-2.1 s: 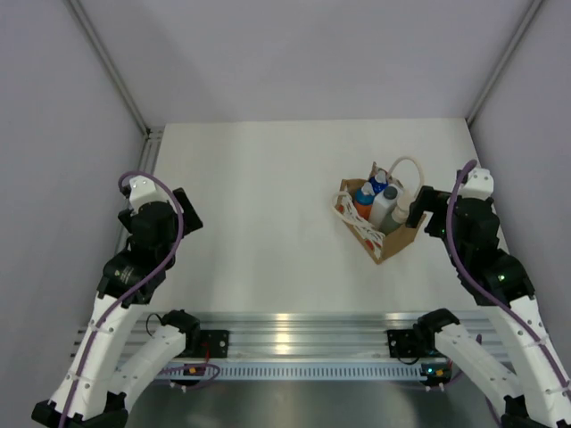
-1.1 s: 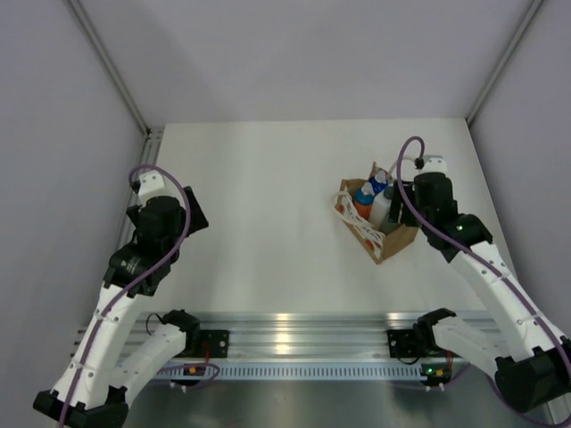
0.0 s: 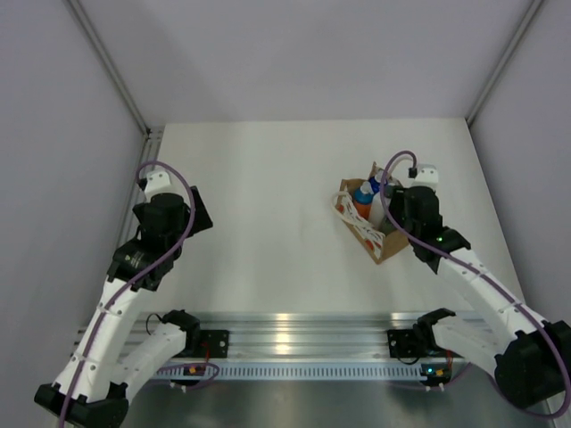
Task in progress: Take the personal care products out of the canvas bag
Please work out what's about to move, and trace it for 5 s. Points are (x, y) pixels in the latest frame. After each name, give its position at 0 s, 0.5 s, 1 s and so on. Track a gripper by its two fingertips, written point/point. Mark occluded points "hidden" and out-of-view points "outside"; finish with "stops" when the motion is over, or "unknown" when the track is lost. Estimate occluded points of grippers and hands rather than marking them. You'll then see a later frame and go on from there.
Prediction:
grey-green pump bottle: (394, 218) (394, 218) (395, 217) (395, 216) (398, 209) (392, 199) (374, 190) (341, 178) (308, 170) (289, 188) (279, 201)
robot's right gripper: (392, 205)/(407, 207) (393, 201)/(408, 203) (394, 201)/(408, 202) (393, 200)/(408, 200) (394, 186)/(410, 186) (392, 162)/(408, 161) (359, 155)/(374, 152) (321, 150)/(335, 145) (286, 140)/(300, 133) (266, 169)/(278, 162) (258, 187)/(268, 180)

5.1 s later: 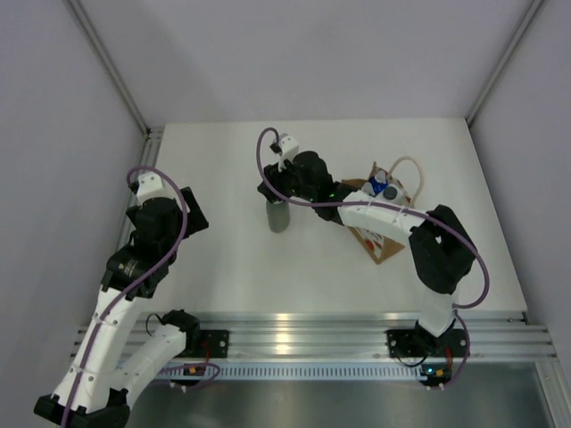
robot's right gripper: (257, 188)/(267, 181) (249, 180)/(269, 166) (292, 145)/(322, 135) (377, 155)/(411, 165) (383, 179)/(406, 191) (382, 190)/(398, 199) (381, 193)/(395, 202) (379, 205)/(395, 213) (380, 209)/(393, 214) (388, 202)/(402, 205) (391, 196)/(406, 198)

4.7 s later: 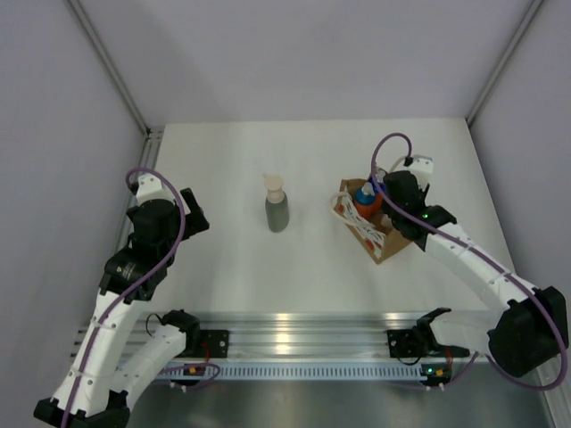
white bottle with dark cap: hidden hidden (325, 200) (306, 225) (292, 254) stops
robot's left gripper: (167, 222)/(200, 210) (167, 222)/(200, 210) (169, 221)/(202, 210) (169, 222)/(202, 211) (169, 222)/(202, 211) (174, 222)/(207, 211) (261, 183)/(293, 181) (331, 198)/(353, 202) (330, 200)/(353, 203) (336, 189)/(359, 189) (340, 195)/(352, 195)
robot's right gripper: (390, 200)/(404, 204) (390, 190)/(406, 192) (356, 188)/(370, 184) (291, 232)/(302, 221) (287, 259)/(296, 249) (277, 253)/(296, 232) (342, 214)/(373, 199) (387, 216)/(424, 213) (386, 220)/(423, 217) stops

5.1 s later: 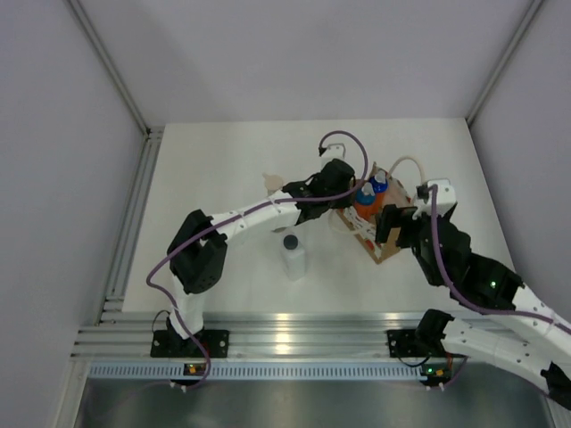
orange bottle with teal top: (364, 202) (364, 202) (364, 201) (365, 201) (365, 201) (365, 200) (370, 195) (375, 189) (361, 232) (340, 266) (330, 269)
robot's right gripper: (378, 214)/(415, 210) (365, 202)/(394, 199) (357, 193)/(378, 191) (355, 192)/(375, 191) (357, 193)/(373, 192) (359, 191)/(375, 191) (367, 184)/(384, 183) (377, 180)/(395, 176) (359, 224)/(373, 214) (333, 264)/(344, 251) (320, 271)/(331, 257)

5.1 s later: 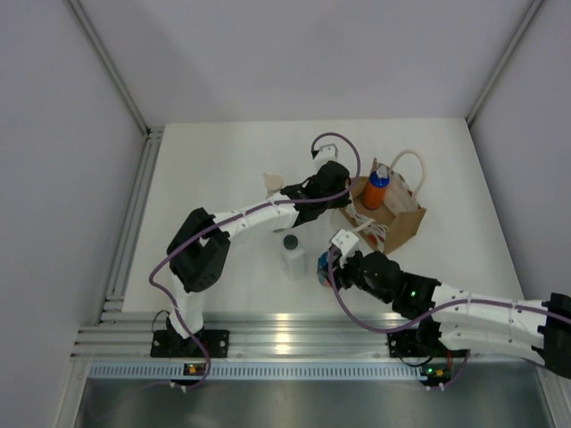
orange bottle with dark blue top: (376, 189) (376, 189) (376, 189) (376, 189) (376, 189) (376, 189) (375, 188) (374, 186) (373, 184) (378, 179) (387, 188)
robot's left gripper: (345, 194)/(348, 194) (345, 194)/(348, 194) (346, 194)/(348, 194) (346, 194)/(348, 194) (345, 194)/(348, 193) (345, 192)/(347, 192) (344, 191)/(346, 191) (343, 191)/(346, 191) (342, 190)/(345, 190) (340, 190)/(347, 189) (336, 187)/(357, 182)
robot's right gripper: (319, 268)/(331, 255) (316, 266)/(332, 249) (323, 245)/(344, 228) (373, 191)/(398, 192) (377, 183)/(399, 183) (367, 179)/(388, 176) (363, 181)/(383, 177) (366, 175)/(382, 173) (366, 173)/(381, 171) (372, 168)/(389, 164) (381, 174)/(400, 168)

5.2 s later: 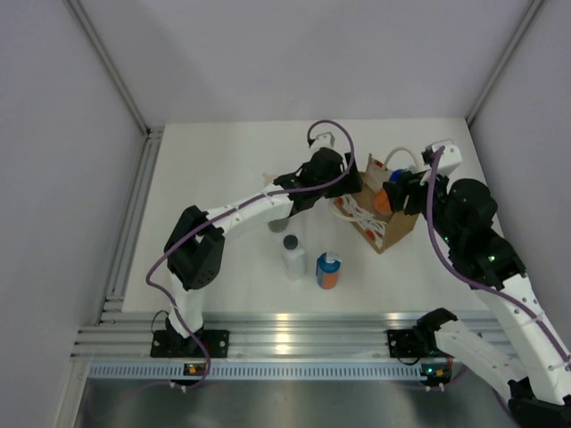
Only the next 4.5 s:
orange bottle with dark blue top: (391, 192) (386, 225) (368, 249) (360, 253) stops
robot's left gripper: (333, 186)/(361, 181) (328, 163)/(358, 157) (308, 155)/(340, 153) (289, 168)/(321, 168) (278, 172)/(311, 172) (231, 184)/(265, 178) (165, 213)/(200, 200) (151, 234)/(186, 220) stops
robot's right gripper: (386, 182)/(405, 177) (379, 213)/(395, 206) (358, 245)/(372, 237) (350, 248)/(365, 241) (348, 245)/(370, 238) (358, 226)/(391, 219) (396, 213)/(434, 212) (421, 219)/(460, 220) (420, 221)/(460, 222) (419, 223)/(459, 225)

